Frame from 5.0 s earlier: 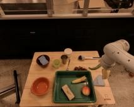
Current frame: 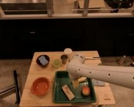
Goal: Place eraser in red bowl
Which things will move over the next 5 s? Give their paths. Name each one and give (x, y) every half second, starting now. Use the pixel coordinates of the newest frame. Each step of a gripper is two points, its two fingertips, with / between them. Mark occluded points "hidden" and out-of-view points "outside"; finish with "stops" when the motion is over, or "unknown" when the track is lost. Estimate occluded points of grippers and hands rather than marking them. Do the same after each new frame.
robot's right gripper: (75, 86)/(70, 71) (74, 87)/(70, 72) (72, 88)/(68, 73) (72, 89)/(68, 74) (72, 90)/(68, 75) (71, 91)/(68, 76) (70, 92)/(67, 77) (70, 93)/(67, 78) (69, 95)/(67, 79) (68, 97)/(68, 81) (67, 97)/(68, 81)

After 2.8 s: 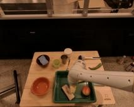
robot's right gripper: (71, 92)/(68, 77) (70, 93)/(67, 78) (69, 94)/(67, 79) (68, 97)/(68, 81) (67, 97)/(68, 81) (66, 97)/(69, 82) (66, 98)/(70, 83) (66, 99)/(69, 84) (66, 99)/(69, 85) (67, 95)/(68, 88) (68, 92)/(68, 91)

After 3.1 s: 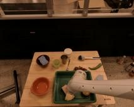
wooden block eraser: (68, 93) (69, 93) (69, 93) (69, 93) (70, 93) (70, 93) (70, 92) (71, 92) (71, 92) (72, 92) (73, 92)
robot's right gripper: (66, 98)/(70, 83) (66, 99)/(69, 84) (66, 98)/(69, 85) (67, 93)/(68, 89) (68, 92)/(68, 91) (69, 92)/(69, 91) (70, 92)/(70, 91) (70, 92)/(71, 91) (71, 92)/(71, 91) (72, 92)/(73, 91) (73, 92)/(74, 91)

